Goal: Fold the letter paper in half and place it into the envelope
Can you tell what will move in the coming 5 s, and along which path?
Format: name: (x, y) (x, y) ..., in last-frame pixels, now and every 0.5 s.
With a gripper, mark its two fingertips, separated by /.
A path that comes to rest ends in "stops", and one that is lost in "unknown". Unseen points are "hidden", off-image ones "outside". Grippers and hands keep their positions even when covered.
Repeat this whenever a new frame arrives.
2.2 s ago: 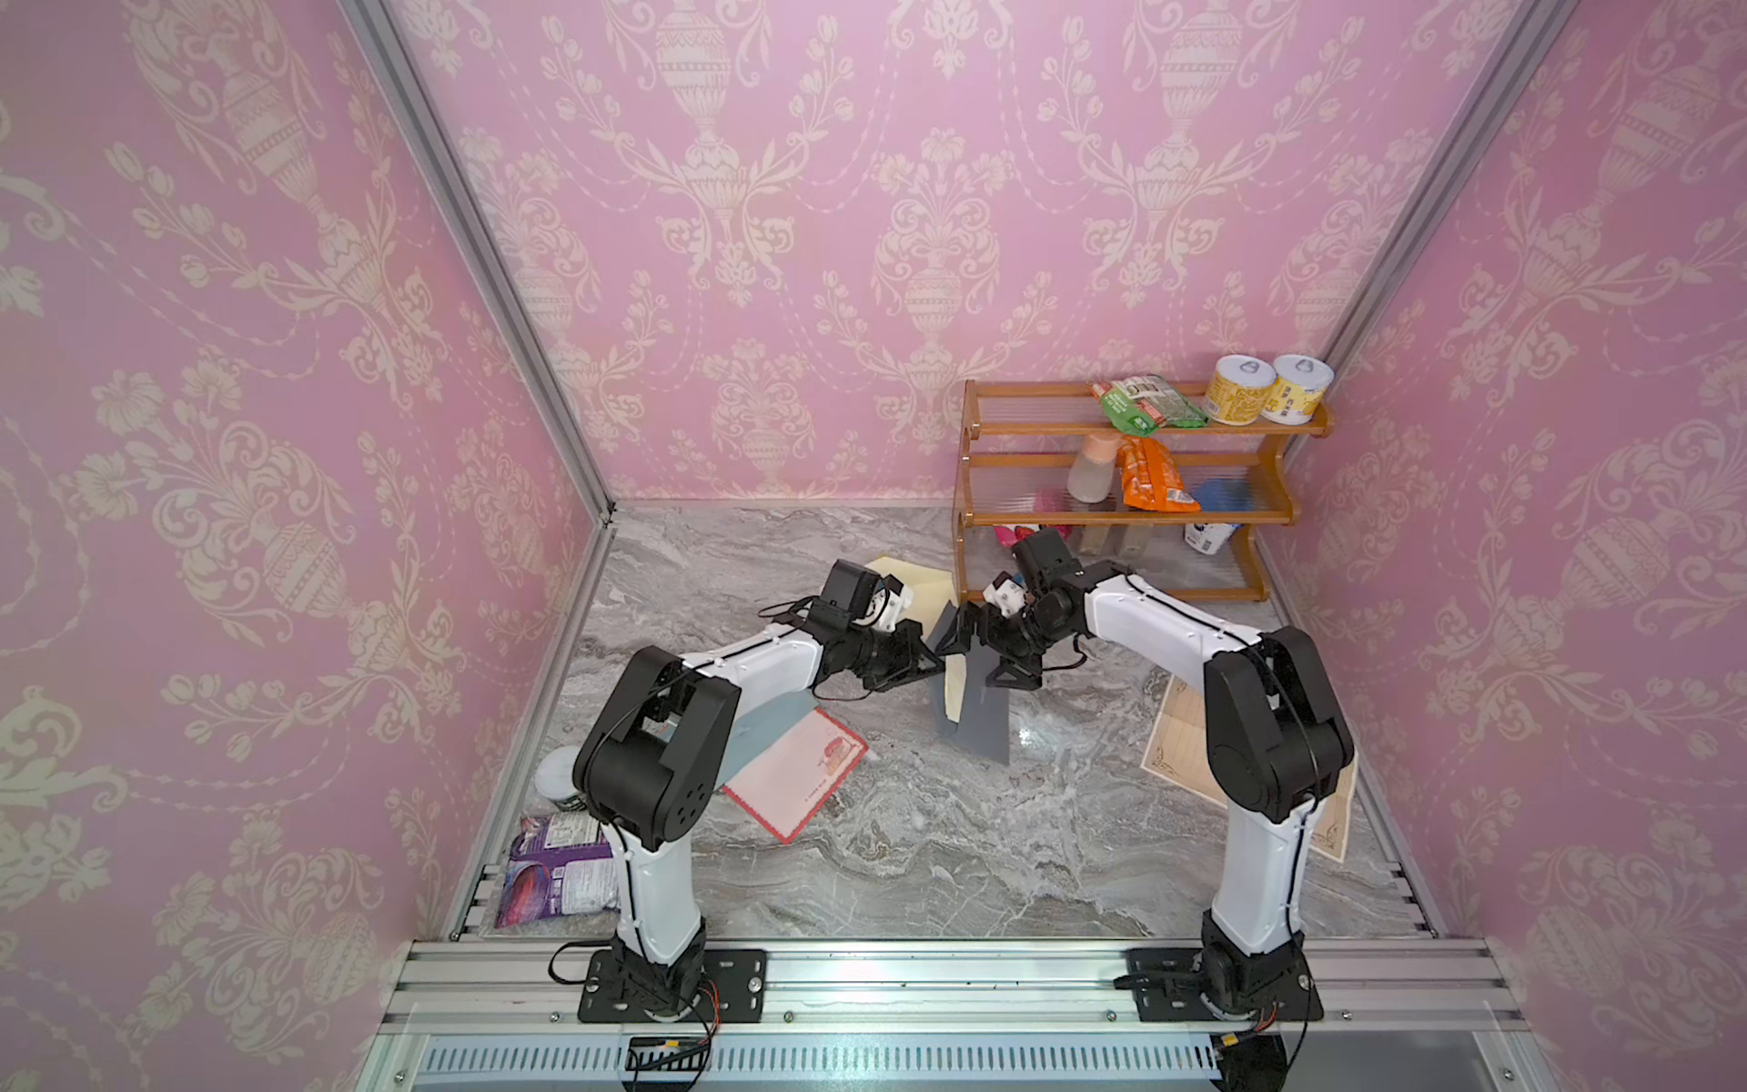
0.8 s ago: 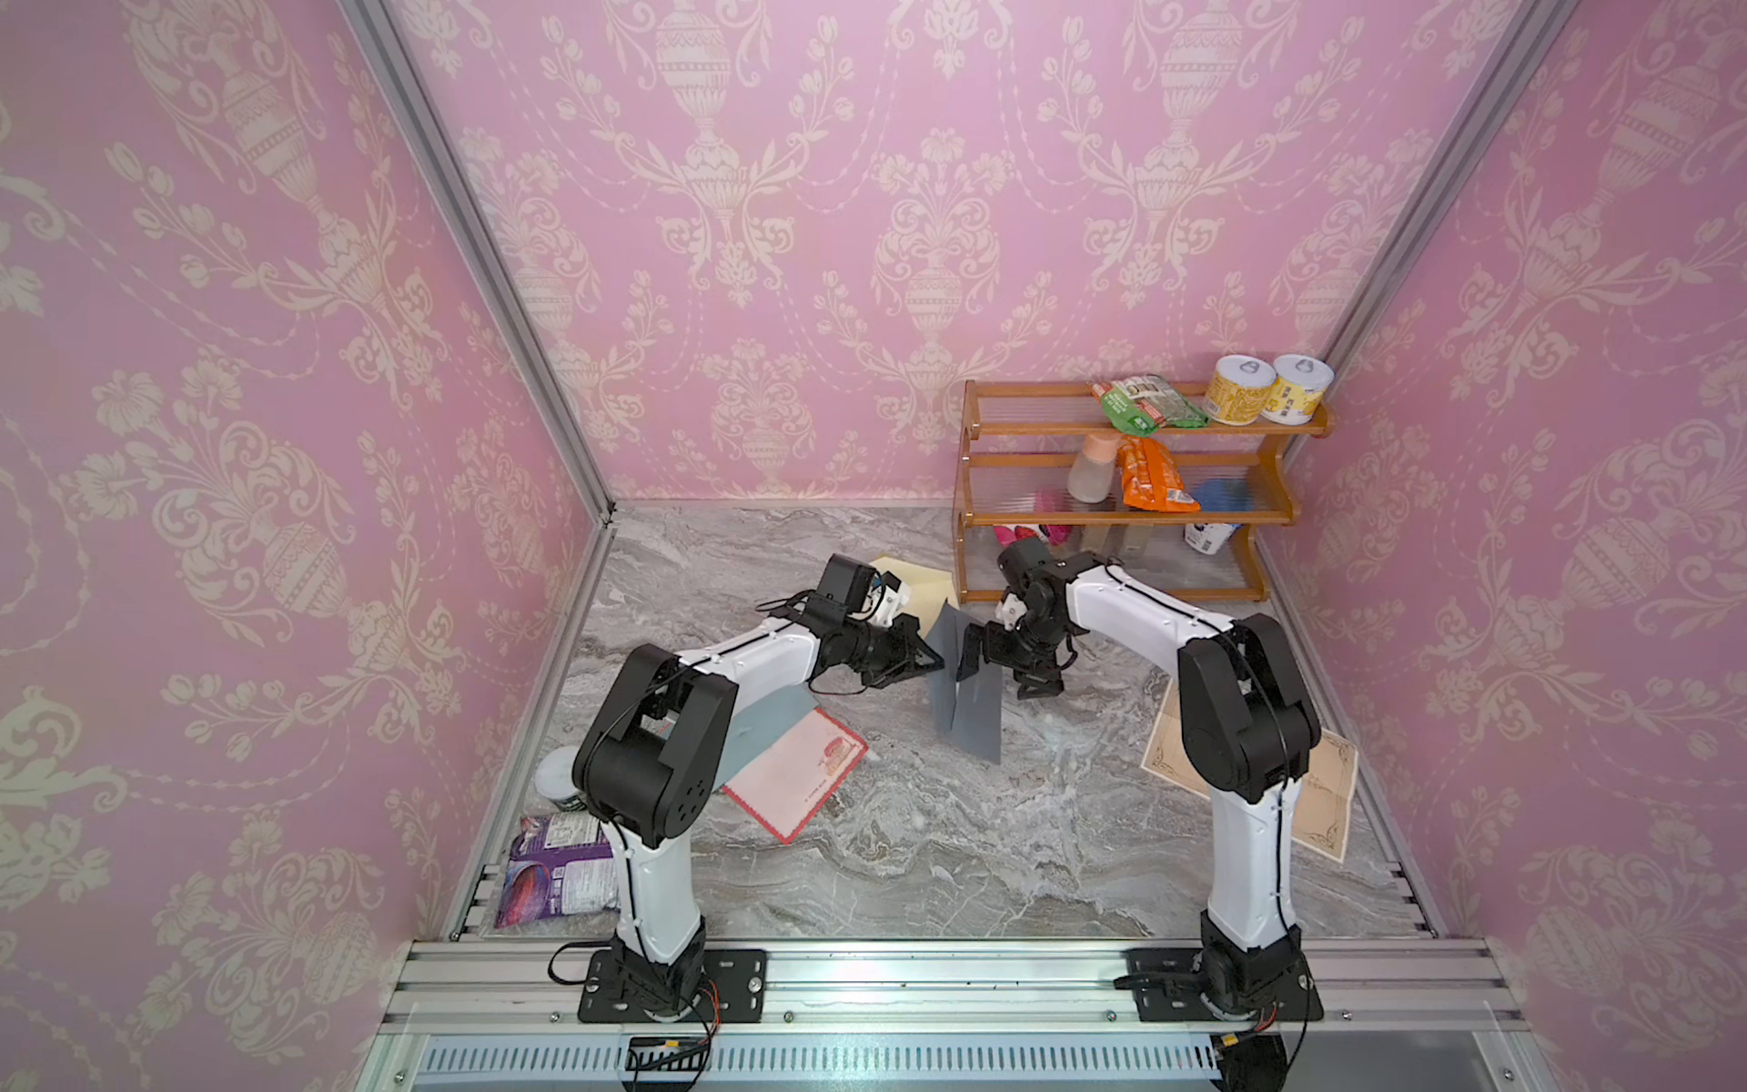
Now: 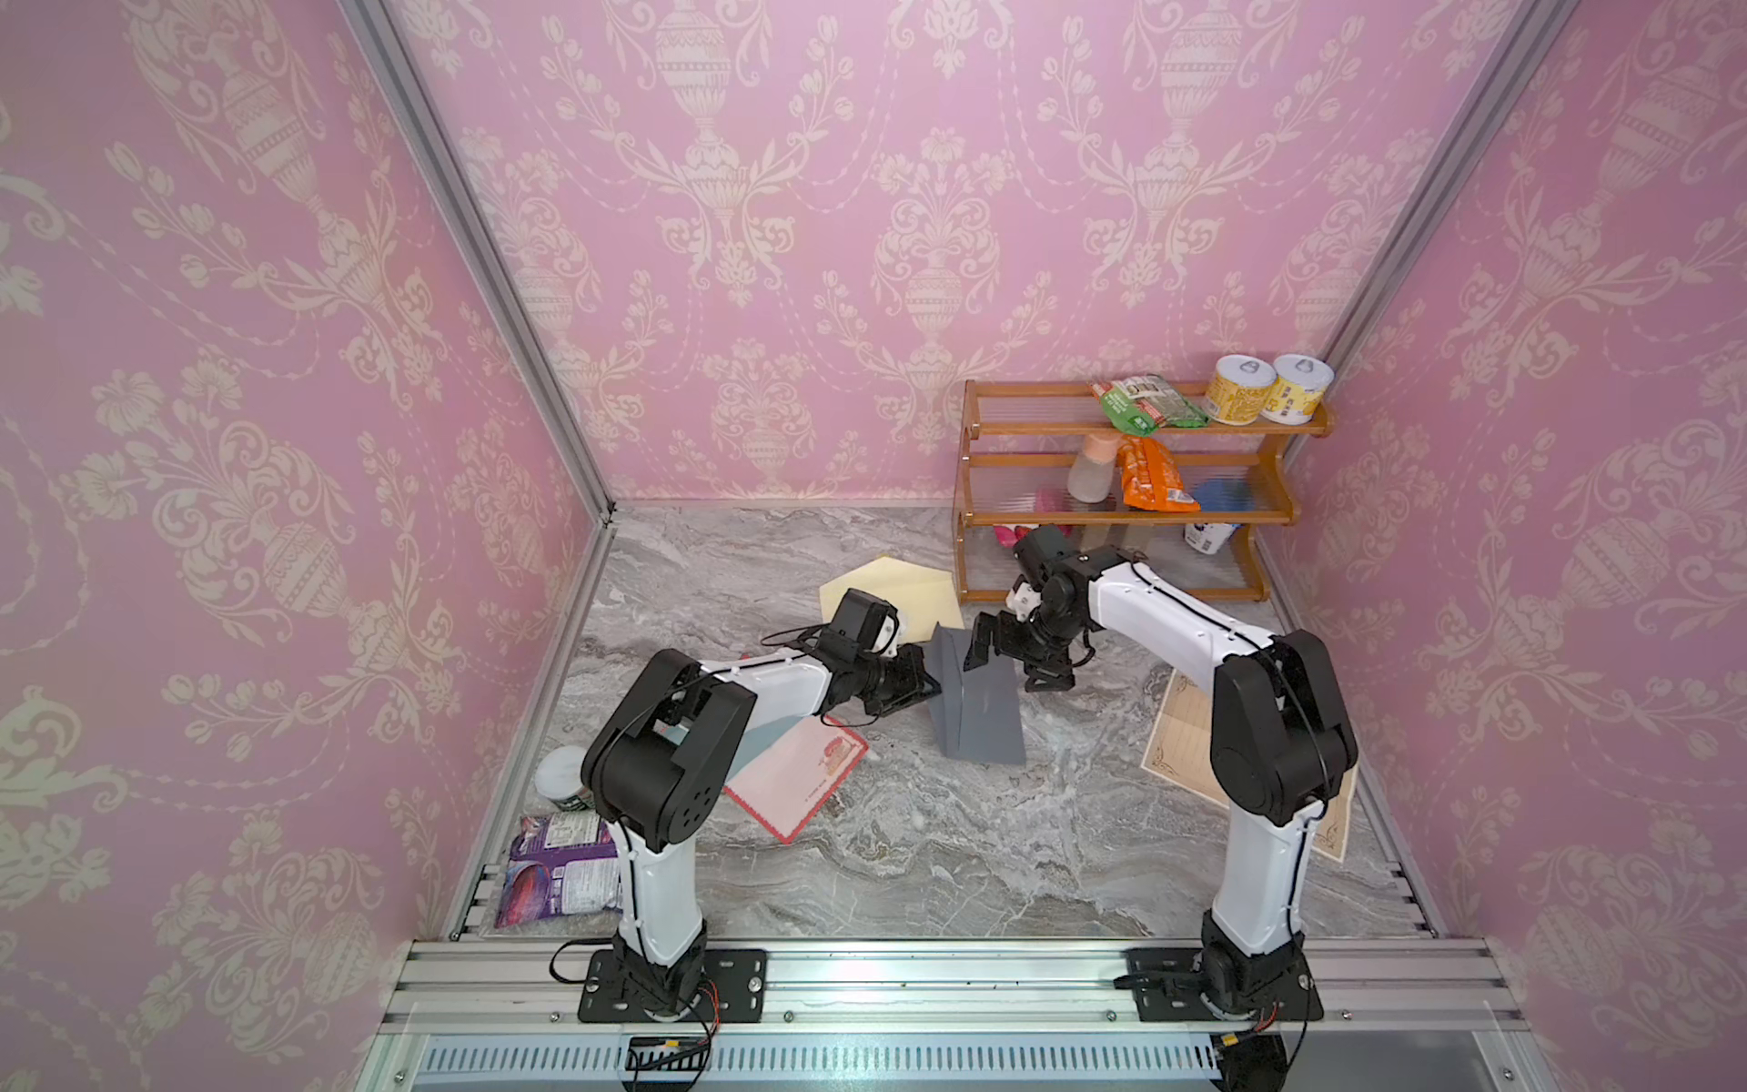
robot's left gripper: (938, 690)/(939, 690) (889, 683)/(942, 664) (883, 663)/(883, 662) (926, 680)/(927, 680) (964, 682)/(965, 682) (965, 699)/(965, 699) (961, 699)/(962, 699) (954, 698)/(954, 698) (959, 699)/(959, 698) (979, 696)/(980, 696) (957, 710)/(958, 710)
robot's right gripper: (966, 667)/(1025, 688) (1003, 687)/(1004, 687) (1003, 701)/(1004, 701) (997, 704)/(998, 705) (988, 705)/(989, 706) (978, 707)/(979, 708) (967, 689)/(968, 689) (984, 689)/(985, 689) stops

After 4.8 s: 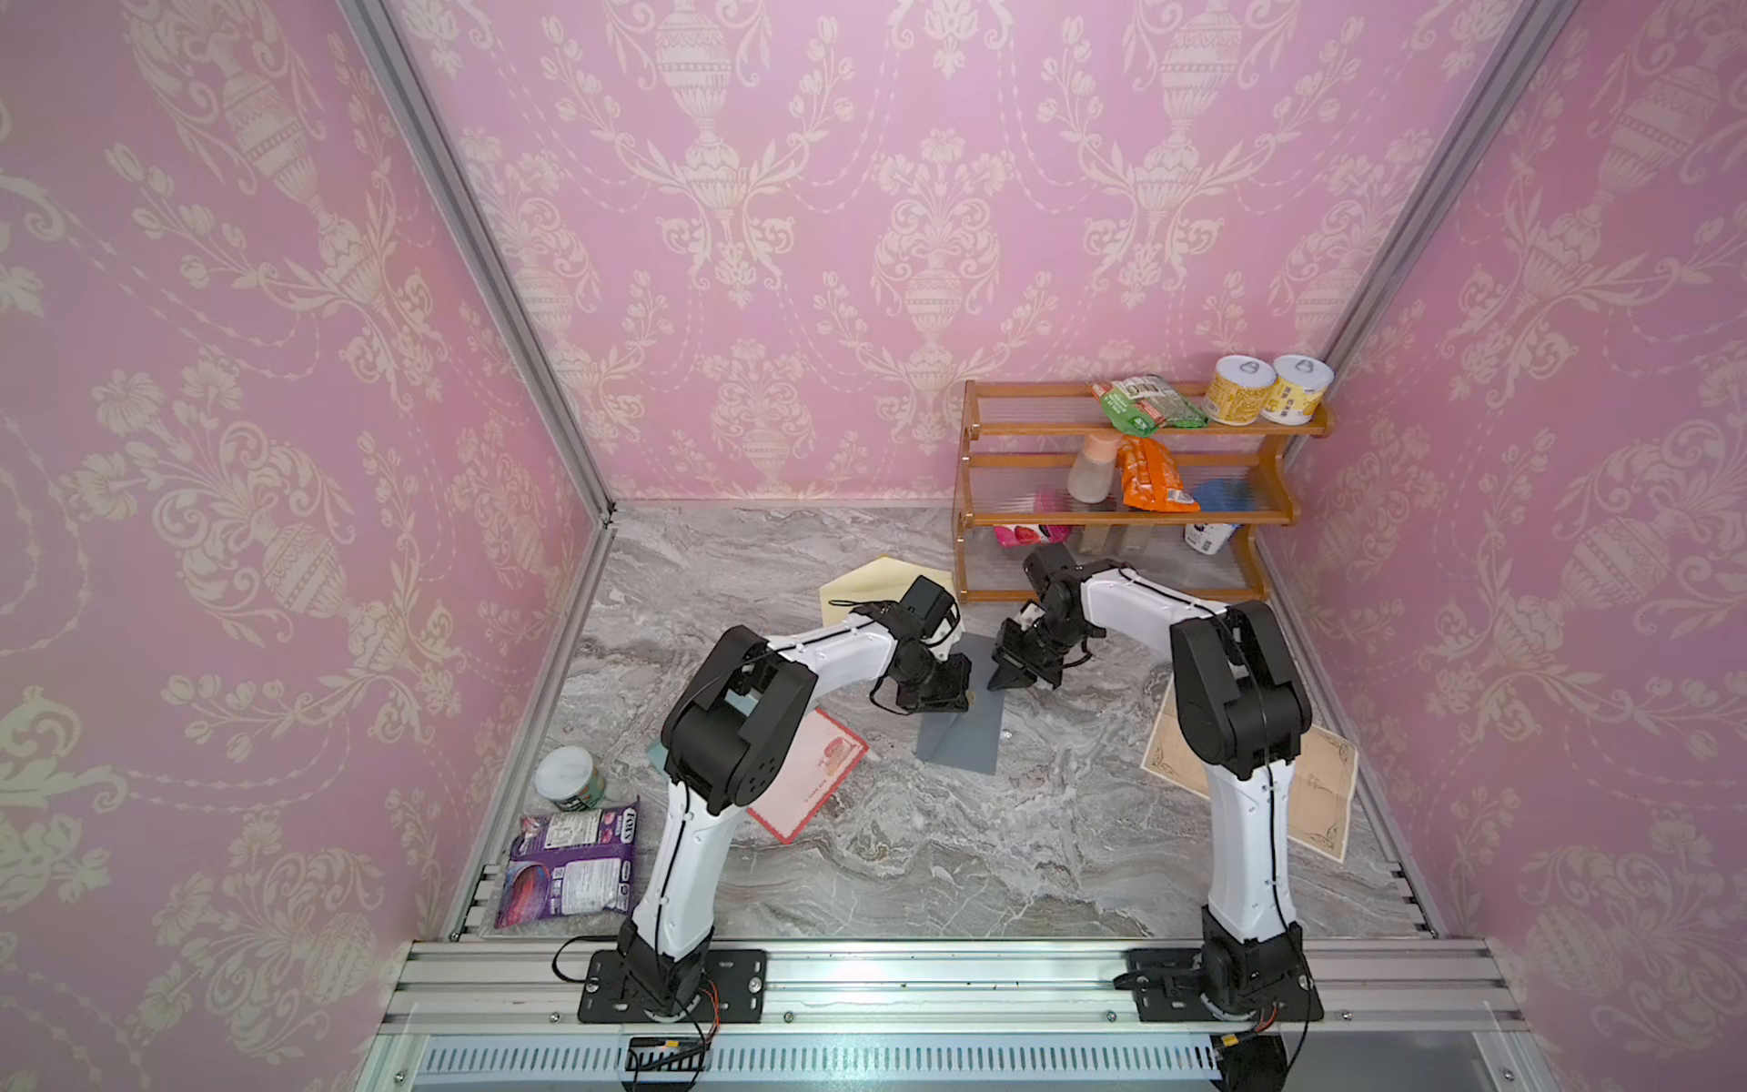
gray envelope: (964, 702) (964, 699) (964, 699) (964, 695) (964, 691) (964, 688) (974, 685) (999, 680) (1038, 672) stops
robot's left gripper: (963, 708)/(964, 708) (966, 705)/(966, 705) (980, 696)/(981, 696) (952, 697)/(952, 697) (977, 685)/(978, 684) (964, 688)/(964, 687) (963, 691)/(964, 691) (998, 680)/(1000, 680) (1046, 668)/(1050, 668) (1049, 667)/(1105, 659) (998, 673)/(1061, 672)
robot's right gripper: (992, 687)/(993, 687) (994, 687)/(994, 687) (994, 687)/(994, 687) (992, 687)/(993, 687) (994, 684)/(995, 685) (994, 684)/(995, 685) (1013, 690)/(1014, 691) (1050, 665)/(1091, 694) (1076, 678)/(1135, 721) (1143, 698)/(1206, 742) (1200, 722)/(1263, 770)

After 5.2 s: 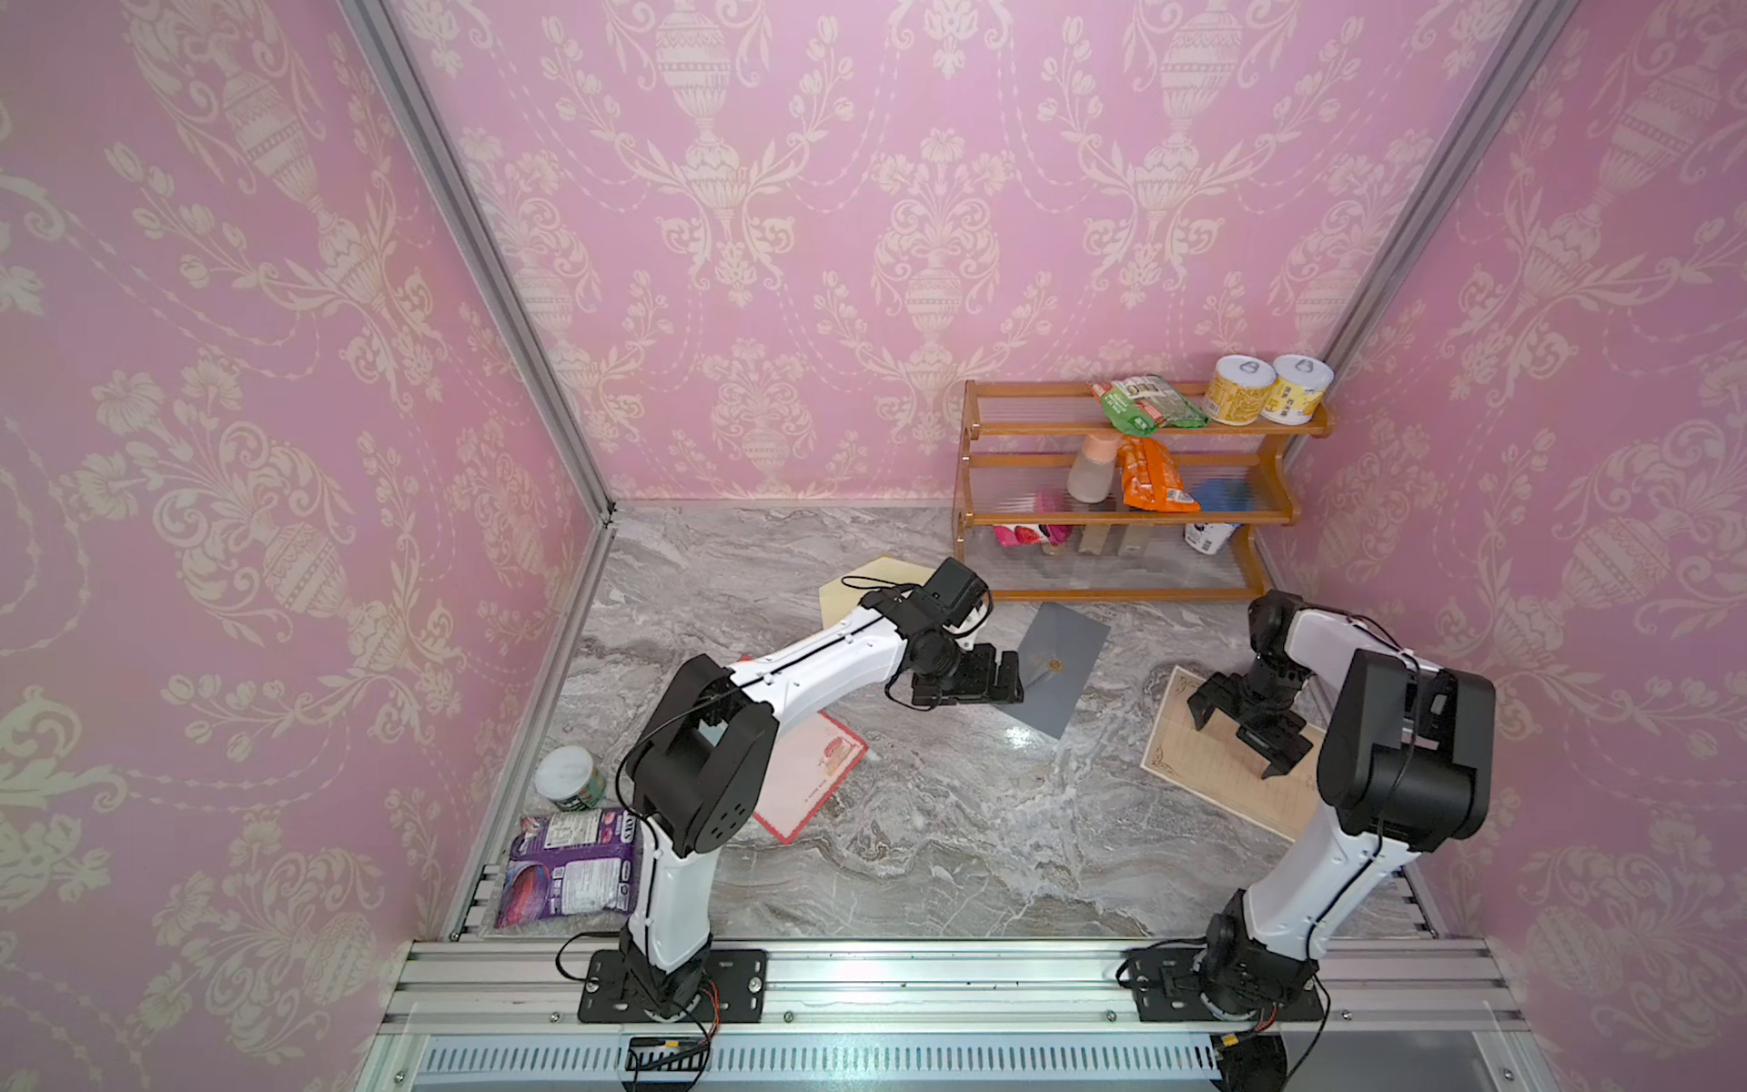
beige letter paper: (1250, 762) (1214, 772) (1173, 784) (1115, 792) (1068, 769) (1022, 746) (994, 729) stops
robot's left gripper: (958, 699)/(1021, 697) (906, 680)/(968, 675) (906, 681)/(967, 676) (906, 691)/(966, 686) (895, 719)/(955, 710) (889, 709)/(948, 697) (897, 714)/(953, 700) (926, 705)/(936, 702) (938, 668)/(939, 668) (959, 659)/(959, 659) (968, 662)/(999, 653)
robot's right gripper: (1201, 729)/(1262, 776) (1174, 740)/(1238, 783) (1115, 772)/(1185, 803) (1051, 784)/(1120, 814) (956, 728)/(1016, 763) (988, 705)/(1002, 712) (1023, 718)/(1024, 718) (1013, 716)/(1013, 716) (1002, 713)/(1003, 714) (992, 715)/(992, 715) (972, 704)/(973, 705)

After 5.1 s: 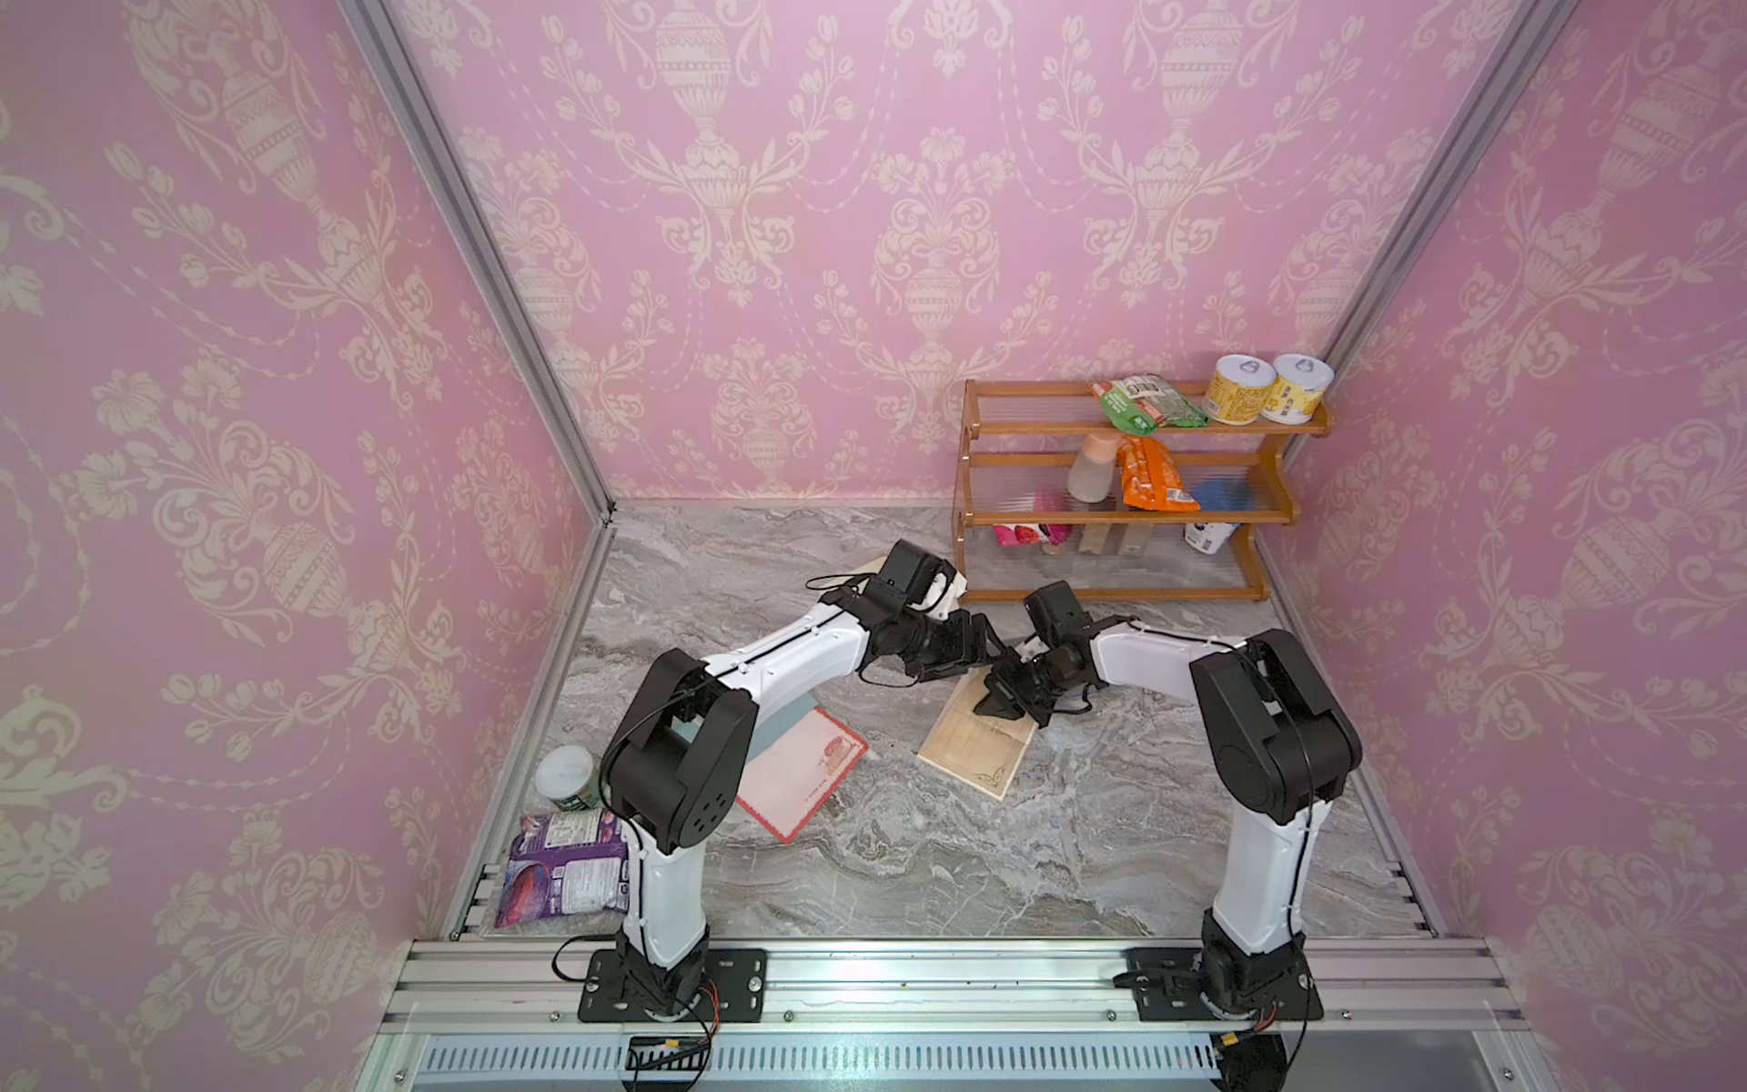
beige letter paper: (985, 723) (992, 726) (996, 731) (994, 729) (985, 718) (980, 711) (983, 696) (976, 626) (970, 591) stops
robot's left gripper: (968, 668)/(1007, 656) (982, 668)/(1019, 652) (966, 701)/(1005, 689) (940, 712)/(982, 705) (928, 728)/(971, 725) (933, 742)/(969, 737) (964, 717)/(964, 717) (969, 643)/(969, 642) (976, 610)/(976, 610) stops
robot's right gripper: (976, 709)/(977, 710) (1021, 704)/(1022, 704) (1046, 714)/(1047, 714) (1036, 733)/(1037, 733) (1022, 718)/(1023, 719) (1013, 712)/(1013, 713) (1016, 705)/(1021, 710) (1007, 644)/(1034, 708) (1000, 620)/(1001, 672) (1005, 623)/(1005, 624) (1010, 630)/(1010, 631)

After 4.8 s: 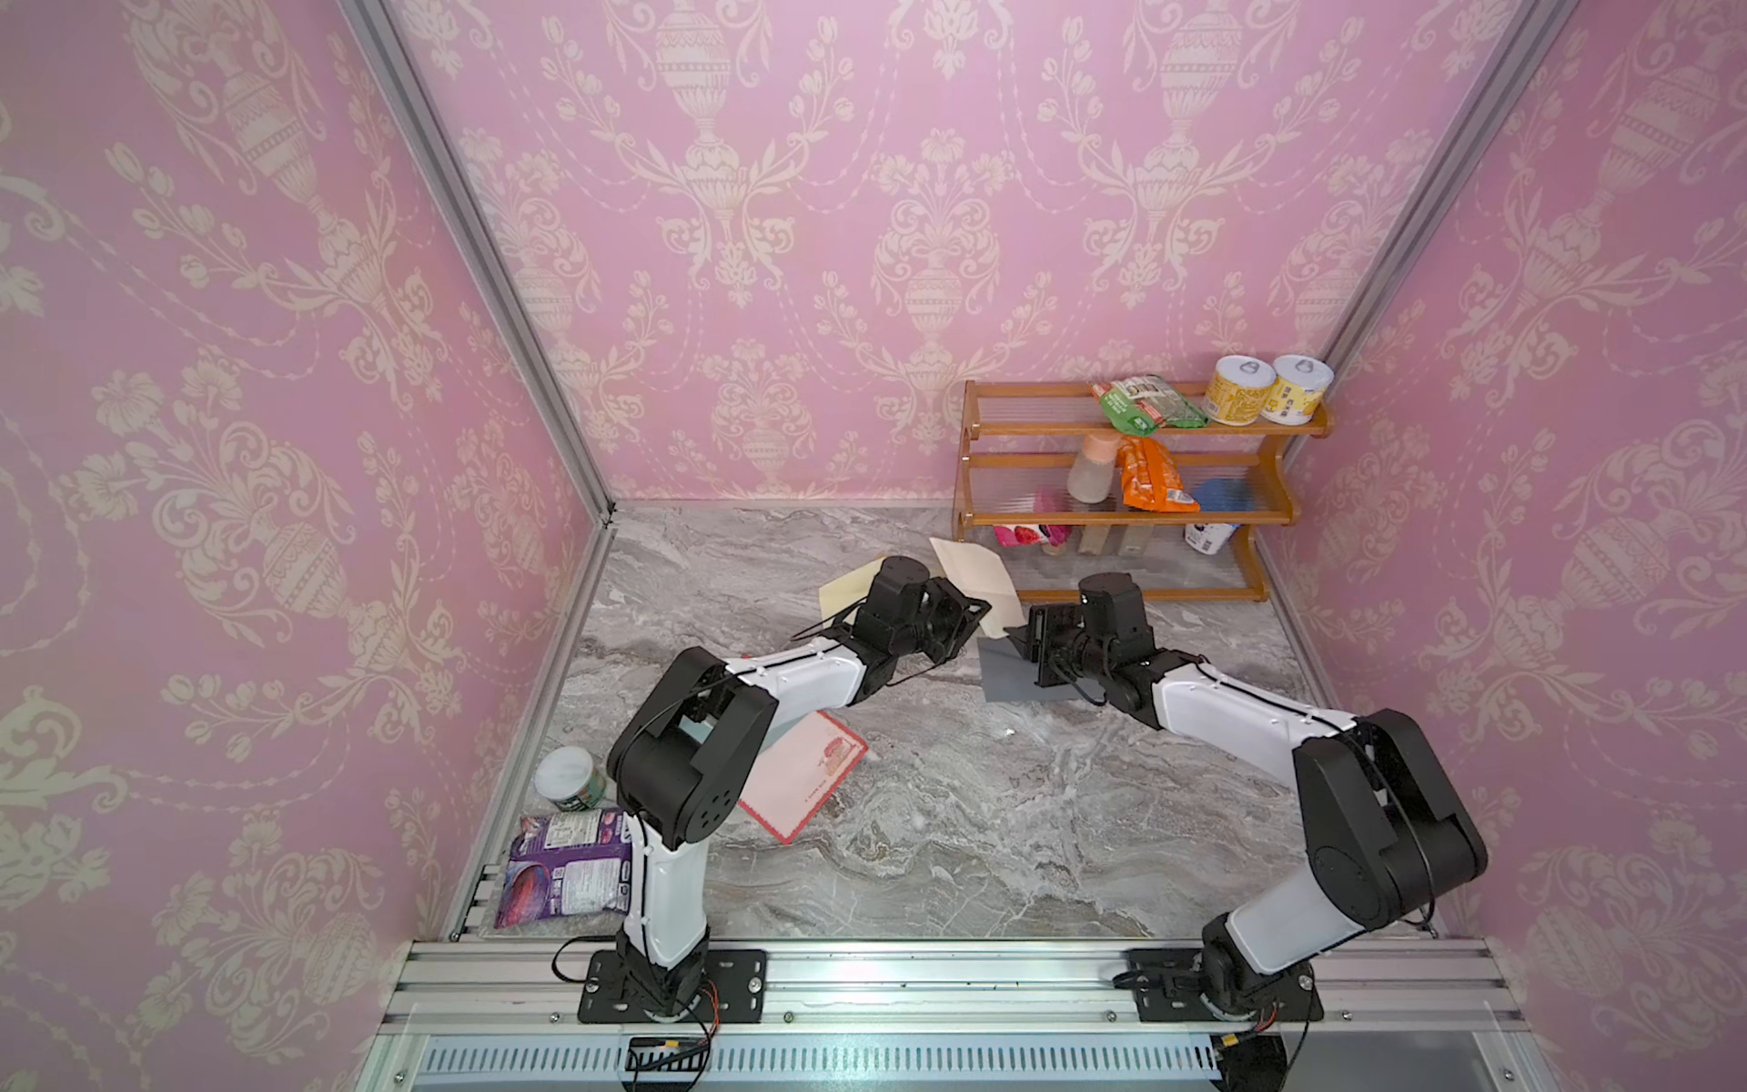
beige letter paper: (977, 587) (982, 589) (987, 601) (997, 603) (999, 603) (983, 640) (971, 650) (961, 628) (947, 614) (955, 625) (957, 608)
robot's left gripper: (986, 608)/(988, 605) (986, 602)/(988, 598) (987, 612)/(987, 612) (988, 600)/(988, 599) (976, 595)/(977, 594) (929, 576)/(932, 572) (923, 590)/(934, 569) (901, 634)/(933, 581) (906, 645)/(932, 594) (923, 625)/(923, 624) (912, 591)/(913, 591)

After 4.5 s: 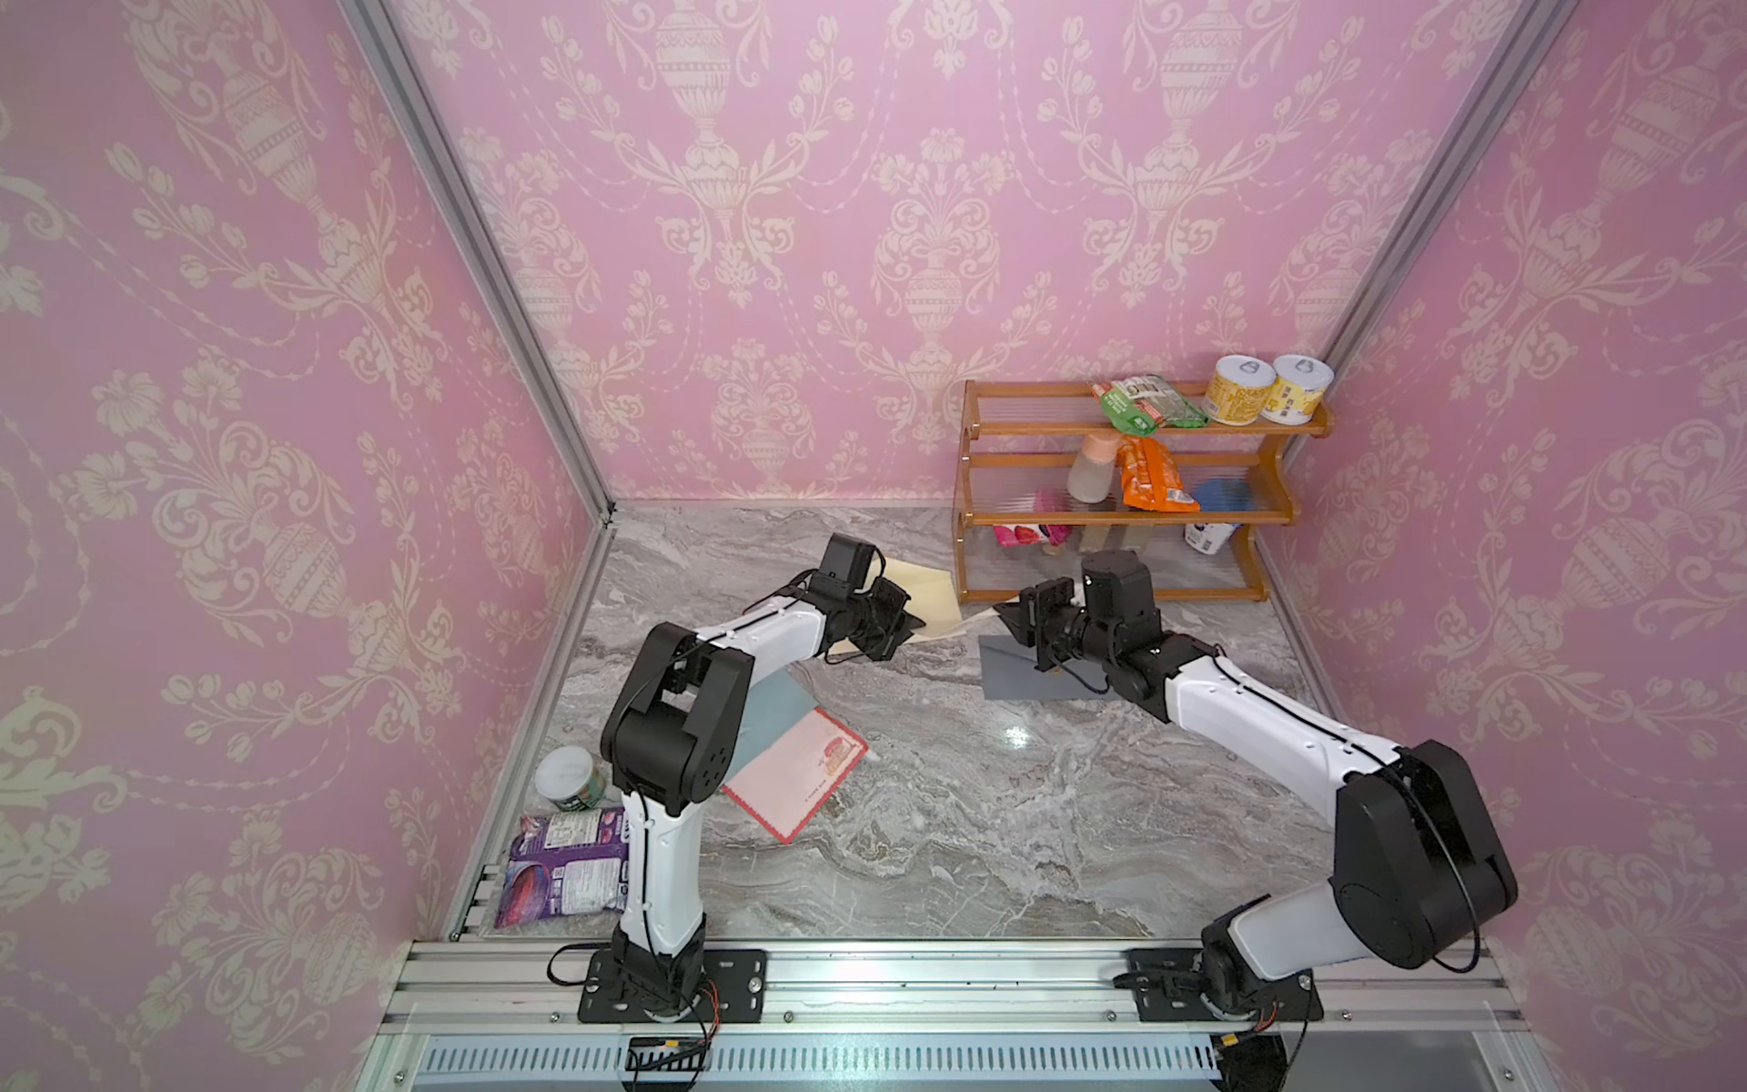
beige letter paper: (955, 625) (957, 608) (958, 591) (958, 582) (958, 577) (975, 591) (969, 604) (979, 604) (987, 591) (989, 592) (964, 604)
robot's left gripper: (923, 625)/(923, 624) (912, 591)/(913, 591) (922, 549)/(922, 548) (946, 532)/(946, 531) (940, 554)/(940, 554) (937, 582)/(937, 582) (949, 595)/(949, 595) (951, 588)/(951, 587) (956, 568)/(956, 567) (959, 592)/(959, 592) (948, 602)/(948, 602)
robot's right gripper: (996, 606)/(996, 607) (1025, 614)/(1027, 650) (1007, 644)/(1018, 706) (972, 653)/(983, 713) (982, 625)/(988, 685) (981, 584)/(987, 643) (975, 568)/(976, 622) (976, 585)/(978, 642) (994, 600)/(992, 652) (1011, 565)/(1004, 606) (990, 595)/(988, 606)

